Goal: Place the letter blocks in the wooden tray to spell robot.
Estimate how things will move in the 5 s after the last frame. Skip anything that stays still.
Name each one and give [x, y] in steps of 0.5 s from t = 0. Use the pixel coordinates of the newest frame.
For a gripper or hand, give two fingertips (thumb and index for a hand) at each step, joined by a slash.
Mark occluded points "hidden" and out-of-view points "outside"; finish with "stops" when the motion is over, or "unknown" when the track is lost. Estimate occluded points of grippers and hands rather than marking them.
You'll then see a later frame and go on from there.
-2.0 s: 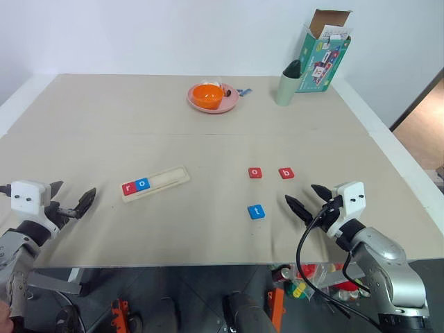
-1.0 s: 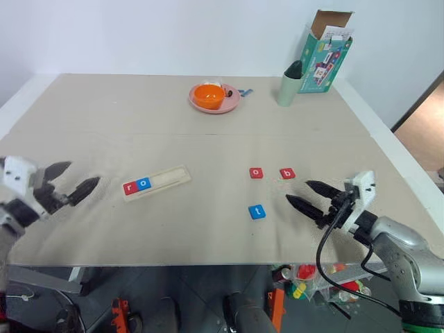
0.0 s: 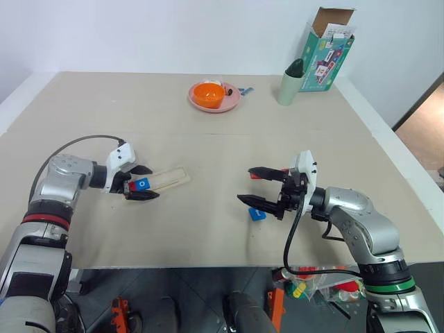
wooden tray: [156, 184] [156, 183] [163, 184] [195, 189] [210, 190] [206, 190] stops
red letter r block: [130, 188] [130, 187] [136, 187] [169, 187] [185, 186] [181, 187] stops
blue letter o block: [142, 184] [142, 184] [149, 184] [182, 186] [197, 186] [194, 187] stops
red letter b block: [287, 173] [287, 173] [287, 173] [287, 173] [287, 173] [287, 173] [287, 173] [287, 173] [287, 172] [288, 174] [290, 182]
left gripper: [153, 172]/[160, 195] [150, 173]/[158, 195] [157, 174]/[164, 194] [191, 177]/[194, 199] [206, 177]/[208, 200] [202, 172]/[202, 197] [196, 160]/[196, 187] [201, 178]/[214, 207] [193, 187]/[205, 220] [199, 195]/[208, 229] [199, 195]/[209, 229]
right gripper: [248, 170]/[237, 196] [248, 170]/[237, 196] [251, 170]/[239, 196] [259, 167]/[245, 193] [262, 167]/[248, 192] [263, 168]/[249, 192] [266, 168]/[251, 190] [293, 155]/[268, 164] [293, 164]/[271, 169] [292, 169]/[278, 174] [294, 177]/[283, 183]
human hand: outside outside outside outside outside outside outside [0, 219]/[1, 232] [6, 187]/[12, 206] [17, 196]/[19, 214] outside

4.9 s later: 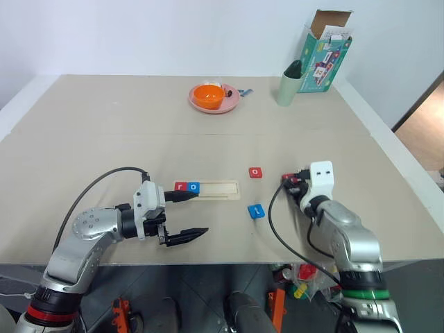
red letter b block: [290, 179] [289, 196] [288, 196] [287, 196] [288, 196] [281, 192] [240, 184] [207, 184] [203, 186] [200, 188] [200, 189]
left gripper: [199, 194]/[209, 228] [199, 196]/[209, 230] [203, 198]/[212, 233] [207, 198]/[216, 234] [205, 199]/[215, 234] [203, 199]/[213, 234] [183, 189]/[197, 218] [167, 185]/[183, 209] stops
right gripper: [294, 174]/[283, 180] [293, 191]/[282, 197] [303, 174]/[288, 190] [295, 176]/[287, 201] [286, 183]/[283, 205] [277, 184]/[276, 200] [237, 178]/[235, 191] [204, 177]/[202, 191] [200, 179]/[198, 193] [197, 181]/[195, 194] [199, 160]/[194, 181]
human hand: outside outside outside [38, 220]/[43, 216] [73, 202]/[49, 221] [41, 195]/[32, 202] outside outside outside outside outside

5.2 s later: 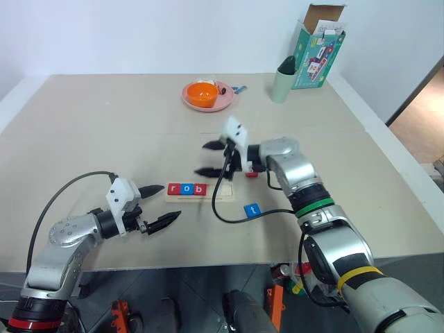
red letter o block: [251, 172] [249, 171] [250, 171] [248, 171] [257, 181] [276, 199] [276, 200] [275, 200] [274, 199] [253, 193] [224, 185]
left gripper: [165, 187]/[182, 211] [182, 185]/[196, 216] [185, 186]/[197, 218] [185, 186]/[198, 216] [185, 187]/[198, 218] [185, 190]/[197, 221] [186, 191]/[198, 222] [188, 191]/[200, 222] [186, 193]/[198, 224] [183, 191]/[195, 221] [177, 187]/[192, 215]
right gripper: [202, 146]/[194, 171] [257, 159]/[239, 168] [253, 163]/[236, 171] [253, 166]/[239, 172] [261, 176]/[250, 182] [283, 189]/[269, 196] [295, 172]/[274, 186] [281, 183]/[278, 210] [273, 191]/[272, 207] [252, 186]/[251, 200] [224, 179]/[222, 193]
human hand: outside outside outside outside outside outside outside [37, 213]/[8, 244] [55, 204]/[16, 237] outside outside

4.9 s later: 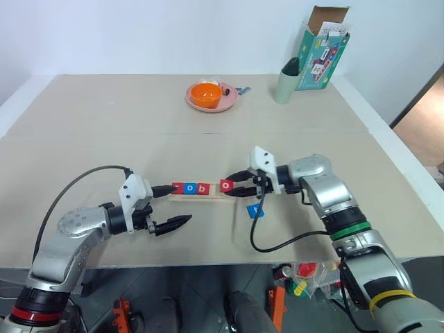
red letter o block: [226, 185] [217, 184] [216, 189] [215, 188] [214, 188] [212, 188] [211, 189] [211, 189] [215, 194] stops
left gripper: [178, 187]/[192, 216] [177, 187]/[192, 213] [176, 187]/[191, 214] [177, 187]/[193, 214] [177, 188]/[193, 215] [177, 189]/[193, 215] [177, 189]/[194, 216] [178, 189]/[194, 216] [180, 191]/[195, 217] [191, 195]/[202, 225] [197, 199]/[204, 232]
right gripper: [225, 179]/[224, 193] [216, 178]/[215, 191] [216, 182]/[214, 196] [214, 180]/[212, 194] [212, 180]/[210, 194] [211, 181]/[209, 195] [210, 181]/[208, 195] [210, 180]/[209, 197] [208, 149]/[202, 174] [247, 159]/[230, 183] [270, 188]/[246, 205]

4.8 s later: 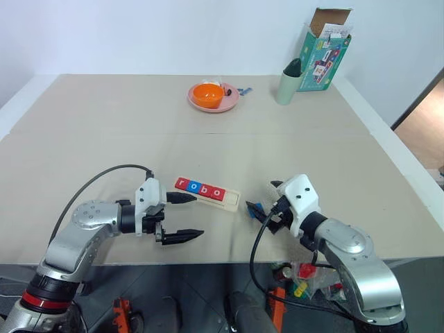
blue letter t block: [256, 210] [257, 212] [257, 211] [254, 194] [253, 190] [254, 191] [253, 191] [252, 191] [255, 189] [253, 187] [241, 187]
right gripper: [270, 182]/[246, 201] [269, 197]/[246, 210] [267, 202]/[243, 213] [260, 189]/[246, 197] [258, 183]/[246, 194] [263, 152]/[248, 175] [250, 169]/[248, 196] [246, 178]/[248, 201] [247, 181]/[248, 196] [242, 181]/[242, 194] [231, 180]/[228, 193]
human hand: outside outside outside outside outside outside [43, 158]/[7, 196] [51, 160]/[16, 196] [51, 168]/[13, 201] [42, 178]/[6, 205] outside

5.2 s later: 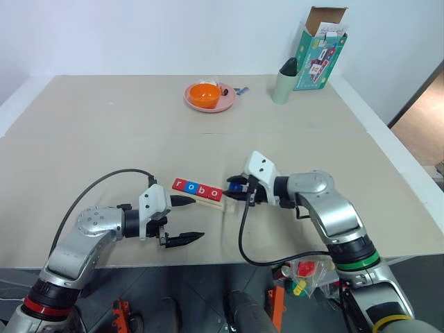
blue letter t block: [236, 187] [231, 191] [228, 194] [228, 194] [229, 195] [227, 195] stops
left gripper: [196, 200]/[205, 233] [197, 200]/[207, 231] [197, 200]/[207, 231] [197, 200]/[207, 231] [197, 200]/[207, 231] [197, 199]/[207, 230] [197, 199]/[207, 230] [197, 199]/[207, 230] [195, 192]/[207, 223] stops
right gripper: [226, 180]/[222, 192] [222, 184]/[218, 196] [219, 186]/[214, 199] [219, 186]/[215, 199] [220, 188]/[215, 200] [218, 188]/[214, 200] [219, 179]/[208, 201] [229, 170]/[217, 188] [230, 190]/[226, 196] [230, 200]/[228, 203] [230, 200]/[228, 204]

